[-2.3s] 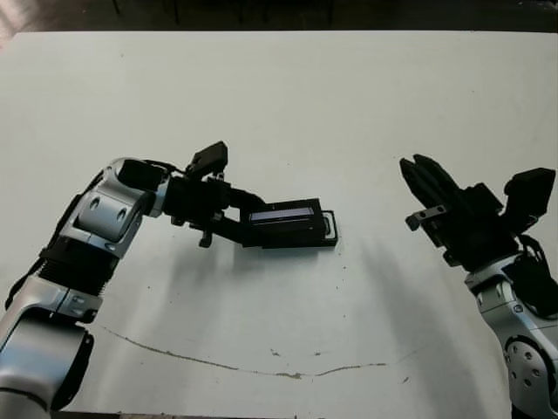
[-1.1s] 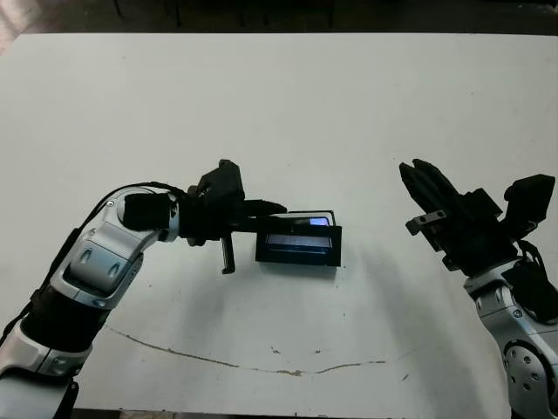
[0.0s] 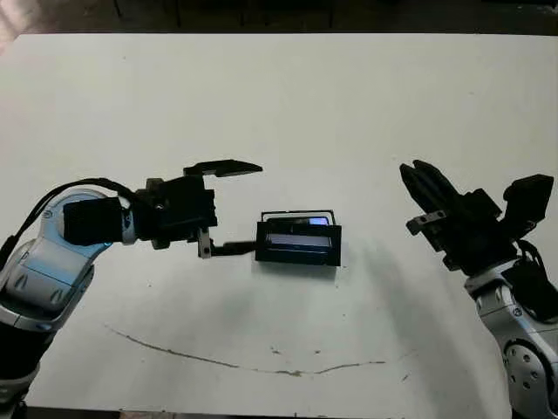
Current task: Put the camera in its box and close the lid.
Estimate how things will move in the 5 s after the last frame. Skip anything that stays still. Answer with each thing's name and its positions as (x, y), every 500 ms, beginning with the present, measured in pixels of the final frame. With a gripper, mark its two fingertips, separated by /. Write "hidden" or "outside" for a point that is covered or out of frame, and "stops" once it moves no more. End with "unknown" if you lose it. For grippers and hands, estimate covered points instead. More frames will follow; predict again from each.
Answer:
black box lid: (298, 244) (298, 244) (298, 244) (298, 244) (298, 244) (298, 244) (294, 235) (287, 222) (281, 209) (271, 204) (265, 202)
left gripper: (262, 169)/(262, 245) (271, 180)/(268, 259) (279, 191)/(273, 273) (281, 197)/(273, 277) (281, 198)/(273, 275) (284, 198)/(278, 270) (282, 198)/(277, 261) (275, 197)/(271, 250) (267, 196)/(264, 239) (255, 195)/(254, 232) (248, 196)/(246, 228)

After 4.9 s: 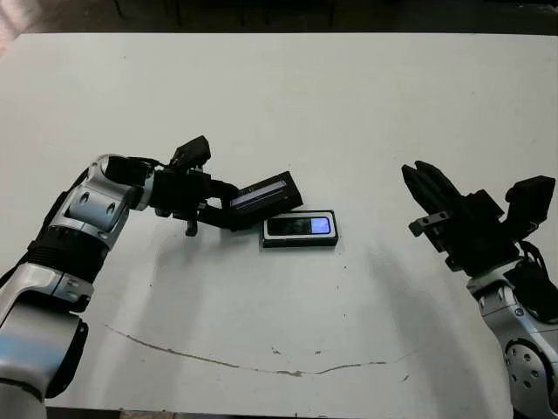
black box lid: (262, 201) (274, 208) (281, 209) (287, 211) (296, 213) (303, 219) (305, 225) (306, 229) (302, 229) stops
left gripper: (246, 195)/(245, 226) (255, 203)/(252, 235) (263, 205)/(259, 238) (270, 207)/(266, 242) (277, 208)/(273, 243) (284, 210)/(285, 247) (287, 210)/(290, 250) (288, 210)/(290, 253) (287, 207)/(286, 262) (247, 198)/(248, 263) (202, 168)/(225, 216)

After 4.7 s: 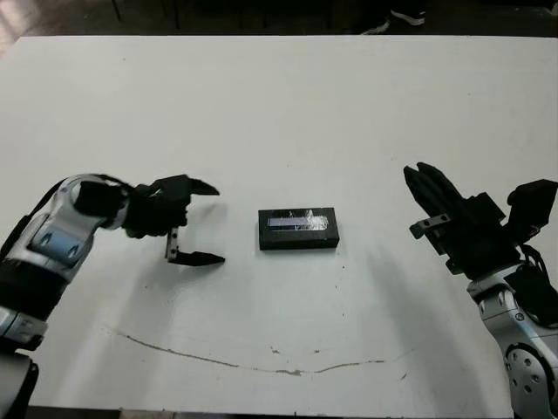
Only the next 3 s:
left gripper: (220, 194)/(225, 260) (190, 151)/(225, 186) (225, 171)/(255, 189) (276, 206)/(293, 213) (296, 221)/(308, 223) (268, 205)/(280, 205) (171, 120)/(185, 120)
right gripper: (405, 167)/(418, 162) (400, 165)/(413, 161) (397, 167)/(410, 163) (394, 170)/(407, 166) (393, 170)/(406, 166) (393, 166)/(407, 163) (391, 157)/(405, 155)

